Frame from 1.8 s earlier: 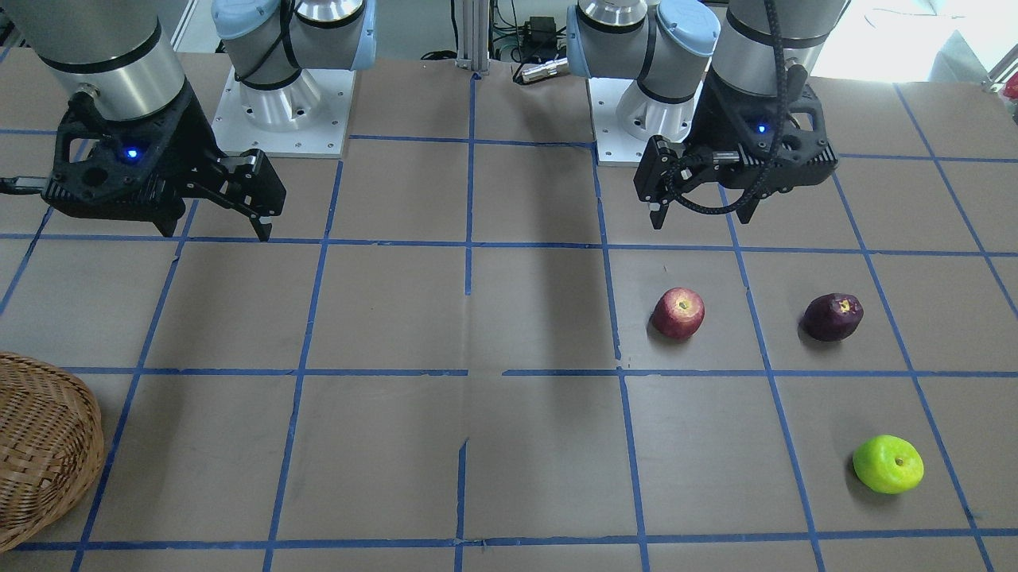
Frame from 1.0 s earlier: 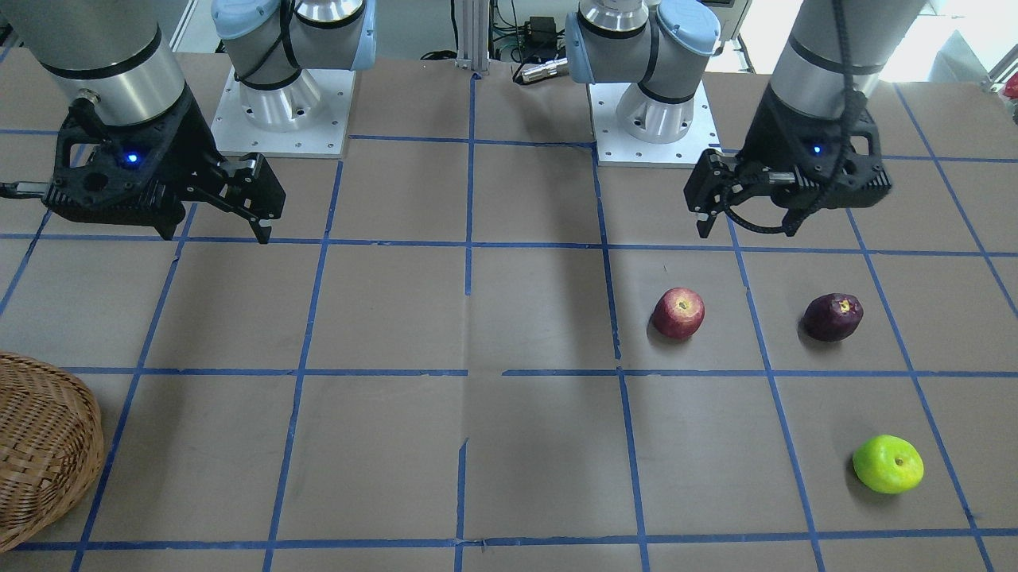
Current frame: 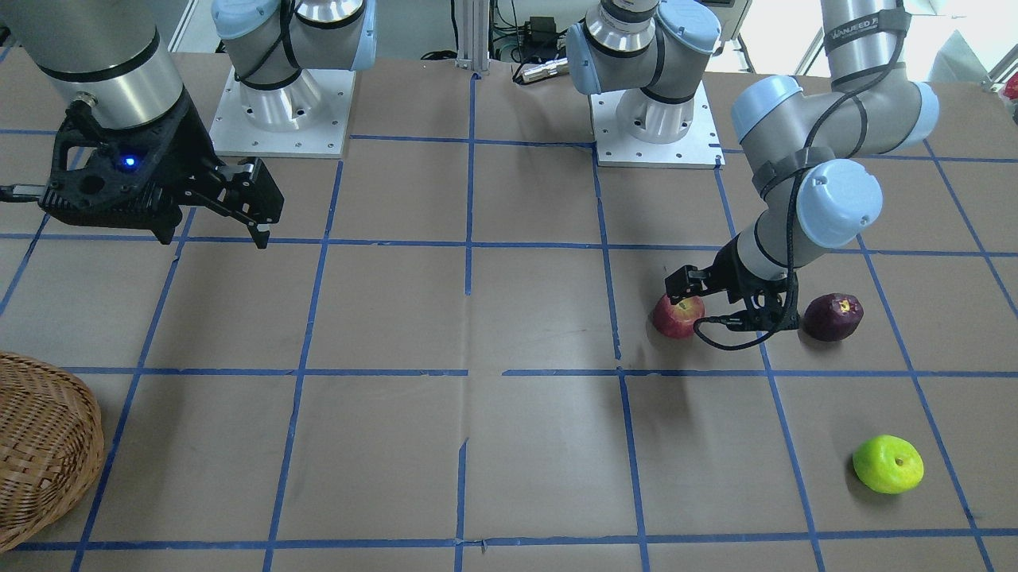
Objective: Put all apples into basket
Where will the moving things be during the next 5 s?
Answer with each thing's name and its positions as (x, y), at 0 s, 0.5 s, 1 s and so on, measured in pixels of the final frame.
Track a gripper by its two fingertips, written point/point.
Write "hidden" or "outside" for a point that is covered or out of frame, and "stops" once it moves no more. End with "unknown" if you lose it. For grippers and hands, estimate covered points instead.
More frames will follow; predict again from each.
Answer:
red apple: (678, 313) (678, 313) (678, 313) (605, 328) (517, 347) (482, 357) (476, 361) (471, 366) stops
robot's left gripper: (728, 297)/(675, 298) (704, 309)/(654, 310) (694, 311)/(652, 312) (655, 329)/(615, 336) (527, 331)/(486, 343) (492, 345)/(450, 359) (542, 346)/(486, 365) (695, 324)/(632, 330) (841, 321)/(778, 320) (882, 324)/(824, 317) (859, 318)/(807, 310)
robot's right gripper: (261, 242)/(174, 238) (262, 241)/(174, 238) (261, 241)/(174, 238) (261, 241)/(174, 238) (261, 242)/(174, 238) (262, 241)/(174, 238) (263, 242)/(176, 238) (339, 265)/(259, 266) (478, 318)/(408, 322) (496, 360)/(434, 362) (501, 371)/(444, 373)

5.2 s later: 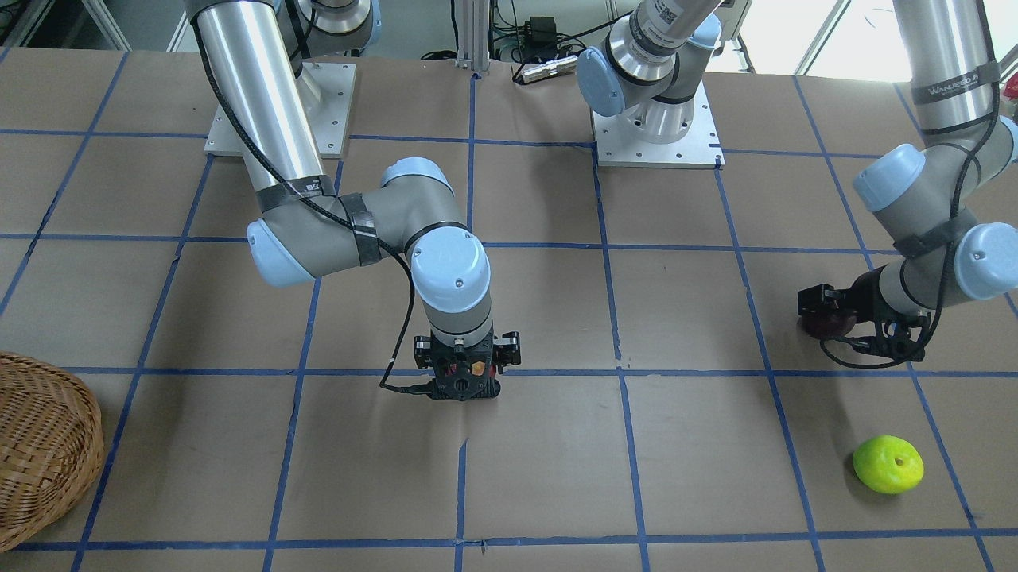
red apple: (469, 367) (300, 385) (131, 402) (8, 415) hidden hidden hidden hidden hidden hidden hidden
dark purple apple: (832, 316) (790, 325) (748, 334) (680, 341) (541, 344) (486, 349) (478, 356) (471, 362) stops
robot's left gripper: (852, 318)/(801, 310) (844, 317)/(804, 311) (819, 323)/(777, 321) (696, 337)/(653, 347) (536, 340)/(490, 348) (497, 348)/(453, 353) (502, 346)/(444, 352) (595, 360)/(536, 373) (804, 381)/(742, 386) (933, 424)/(870, 425) (936, 462)/(875, 462)
robot's right gripper: (500, 367)/(445, 369) (490, 369)/(441, 371) (253, 403)/(190, 406) outside outside outside (17, 415)/outside (173, 393)/(97, 407) (404, 370)/(335, 371) (480, 346)/(419, 340) (495, 363)/(437, 357)

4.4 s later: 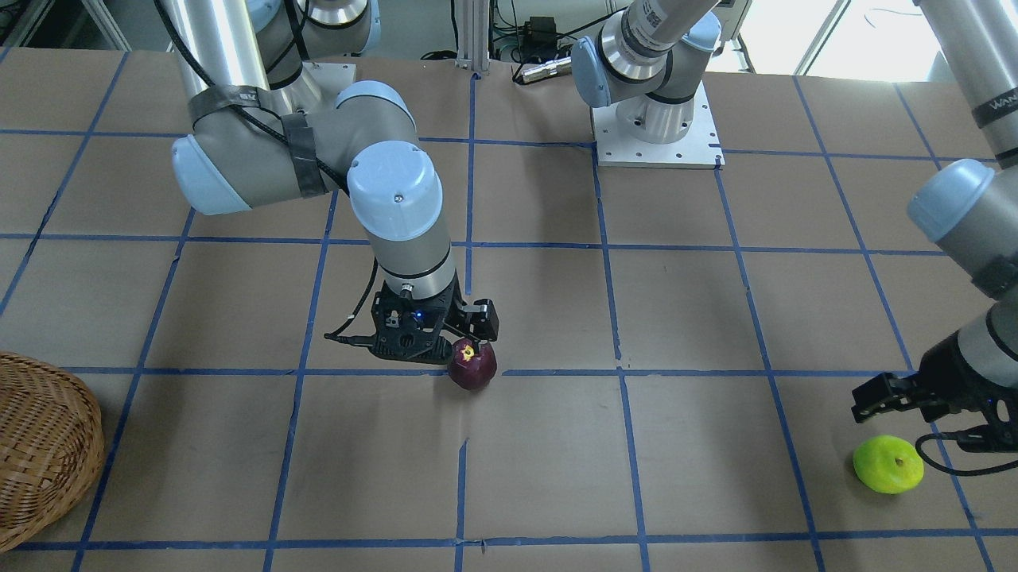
green apple: (888, 464) (889, 464) (891, 464) (857, 452) (725, 410) (593, 367) (511, 350) (471, 353) (456, 354) stops
robot's left gripper: (914, 413)/(850, 413) (941, 454)/(879, 454) (919, 470)/(861, 470) (907, 466)/(854, 464) (845, 406)/(793, 407) (667, 364)/(613, 370) (506, 350)/(453, 353) (488, 355)/(431, 356) (515, 332)/(452, 334) (615, 219)/(546, 219) (680, 180)/(607, 179)
robot's right gripper: (474, 347)/(412, 342) (493, 361)/(435, 354) (494, 365)/(440, 359) (486, 373)/(437, 369) (296, 388)/(238, 389) (15, 395)/outside outside outside (144, 384)/(67, 392) (378, 360)/(310, 359) (485, 357)/(425, 353)

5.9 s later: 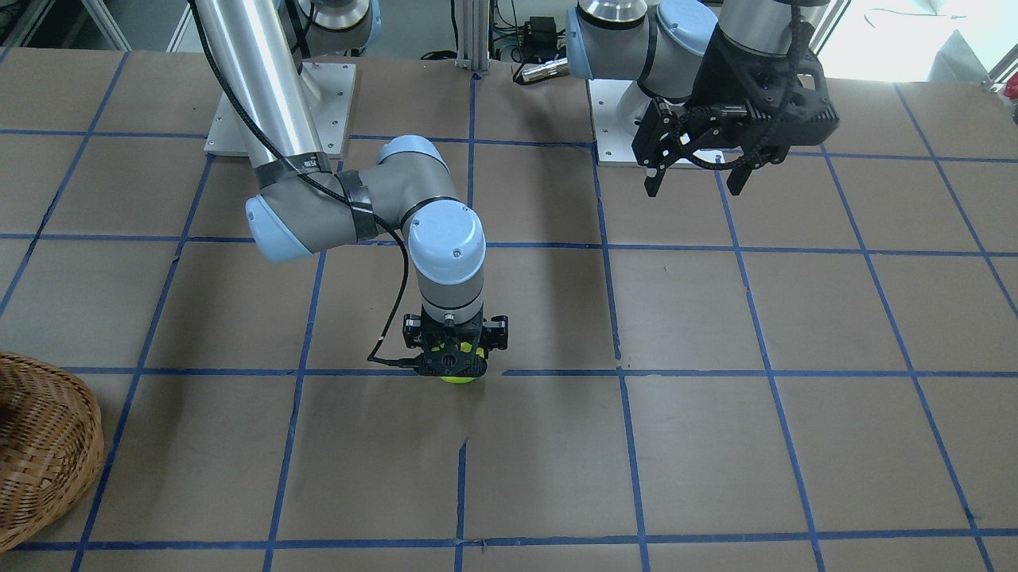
green apple: (456, 354) (236, 397) (33, 436) (16, 444) (2, 451) stops
robot's right gripper: (484, 354)/(432, 352) (354, 393)/(294, 392) (71, 422)/(1, 429) (2, 420)/outside outside (232, 274)/(144, 280) (273, 215)/(182, 217) (263, 225)/(170, 230) stops

